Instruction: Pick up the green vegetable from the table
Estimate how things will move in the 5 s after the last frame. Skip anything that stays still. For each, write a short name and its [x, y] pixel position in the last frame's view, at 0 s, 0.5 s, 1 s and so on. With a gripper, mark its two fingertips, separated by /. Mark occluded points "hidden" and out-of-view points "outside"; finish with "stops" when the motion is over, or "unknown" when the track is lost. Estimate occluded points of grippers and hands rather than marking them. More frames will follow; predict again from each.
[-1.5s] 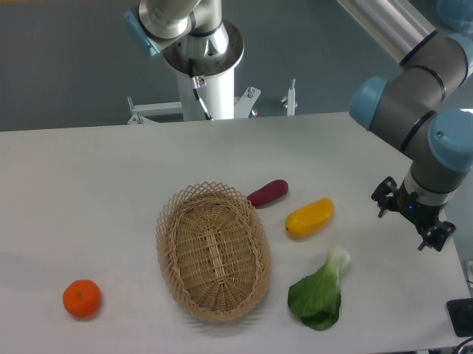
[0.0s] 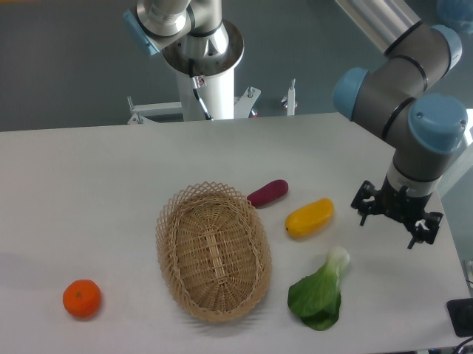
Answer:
green bok choy: [320, 292] [320, 292] [320, 292] [320, 292] [320, 292] [320, 292] [321, 292] [327, 294] [332, 290] [348, 275] [350, 264]
gripper: [410, 243]/[365, 222] [361, 269]/[318, 248] [355, 284]/[313, 263] [355, 286]/[315, 265] [358, 283]/[319, 263] [350, 283]/[312, 262] [354, 277]/[326, 263] [349, 270]/[347, 270] [348, 266]/[346, 265] [367, 249]/[365, 247] [373, 240]/[370, 238]

